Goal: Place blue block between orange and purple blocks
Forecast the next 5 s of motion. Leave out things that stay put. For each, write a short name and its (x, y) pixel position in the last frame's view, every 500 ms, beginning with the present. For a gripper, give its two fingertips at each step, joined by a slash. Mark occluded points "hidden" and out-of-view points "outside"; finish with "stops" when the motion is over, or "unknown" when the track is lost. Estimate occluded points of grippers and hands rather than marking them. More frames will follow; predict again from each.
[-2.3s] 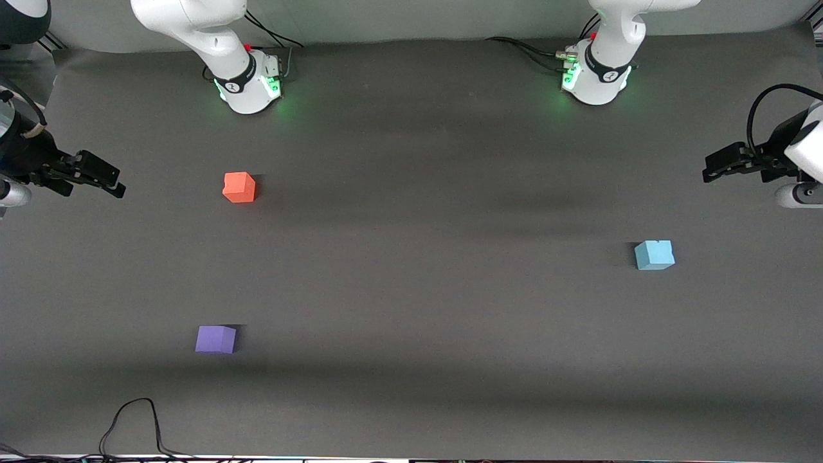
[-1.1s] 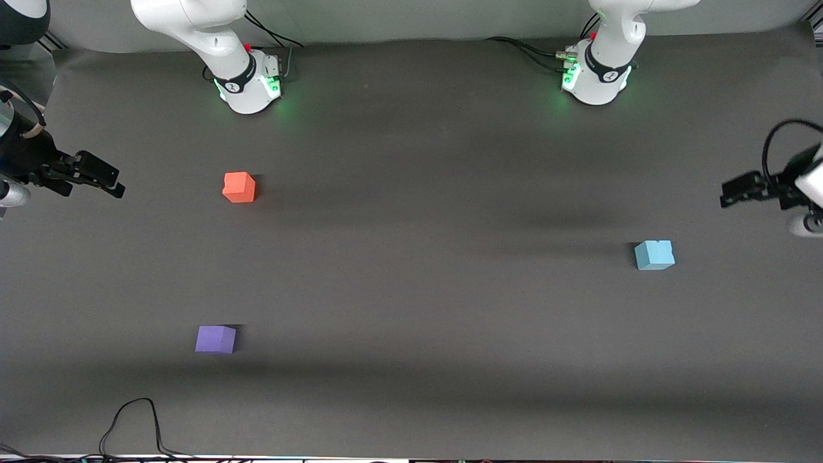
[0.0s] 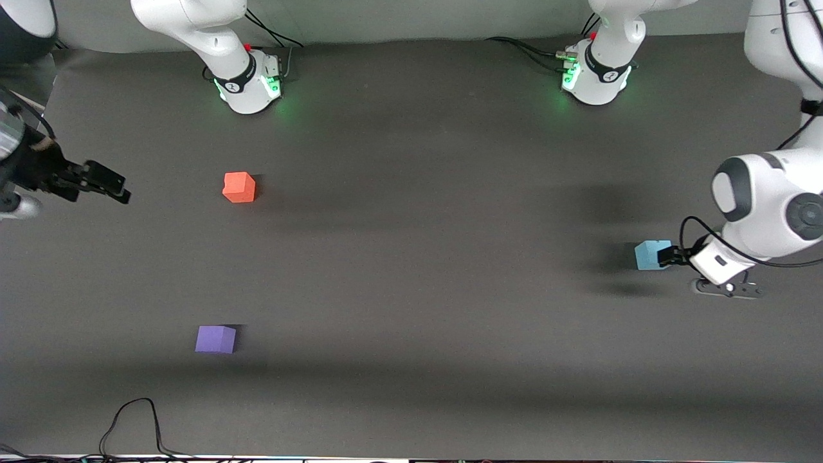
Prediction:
light blue block: (655, 255) (655, 255) (655, 255) (663, 255) (635, 250) hidden hidden (413, 235) stops
robot's left gripper: (664, 263)/(702, 266) (641, 253)/(676, 257) (639, 252)/(668, 254) (653, 252)/(676, 254) (642, 245)/(668, 247) (493, 227)/(519, 226) (402, 223)/(423, 222) (398, 234)/(425, 232) (429, 238)/(468, 236) (596, 259)/(641, 255) (693, 225)/(745, 221)
robot's right gripper: (78, 197)/(126, 199) (106, 212)/(151, 215) (164, 205)/(208, 207) (199, 204)/(244, 203) (202, 204)/(247, 202) (203, 204)/(248, 202) (203, 206)/(249, 204) (208, 208)/(253, 205) (212, 206)/(258, 204) (314, 190)/(358, 182) (386, 213)/(424, 206)

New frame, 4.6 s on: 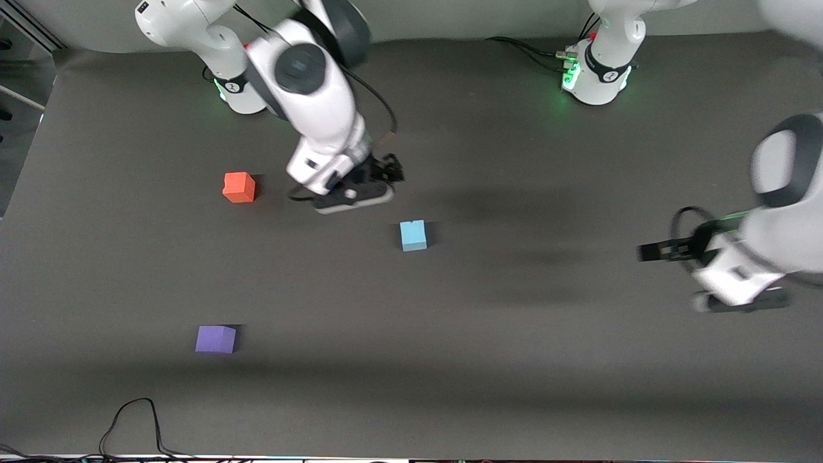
light blue block: (413, 235) (413, 235) (413, 235) (413, 235) (413, 235) (391, 236) (348, 238) (305, 239) (207, 239) (222, 242) (227, 248)
robot's left gripper: (642, 254)/(688, 250) (704, 214)/(758, 211) (719, 198)/(774, 196) (716, 196)/(773, 194) (713, 193)/(768, 192) stops
robot's right gripper: (346, 197)/(389, 189) (395, 217)/(431, 210) (390, 236)/(424, 230) (390, 240)/(423, 235) (391, 238)/(424, 233) (398, 237)/(418, 234) (385, 240)/(406, 238) (290, 234)/(315, 234) (193, 237)/(216, 237) (210, 241)/(229, 239) (221, 251)/(239, 248)

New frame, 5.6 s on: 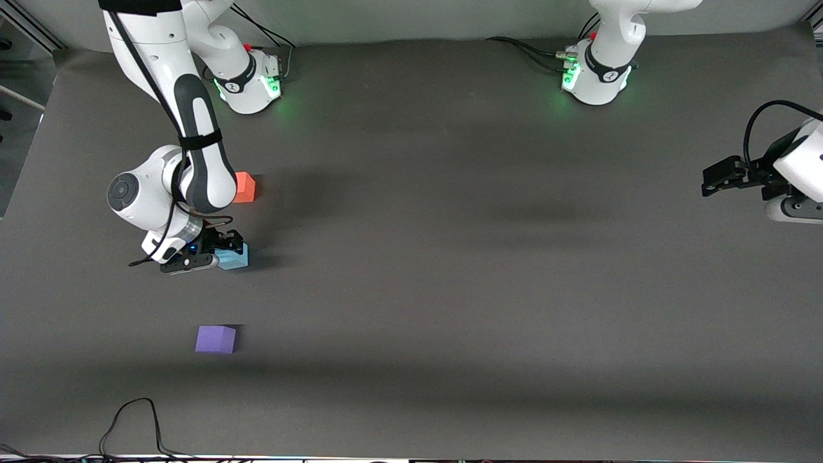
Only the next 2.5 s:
robot's right gripper: (218, 255)/(240, 251) (210, 261)/(241, 255) (174, 271)/(208, 262) (123, 245)/(163, 238) (93, 213)/(137, 206) (94, 198)/(139, 192)

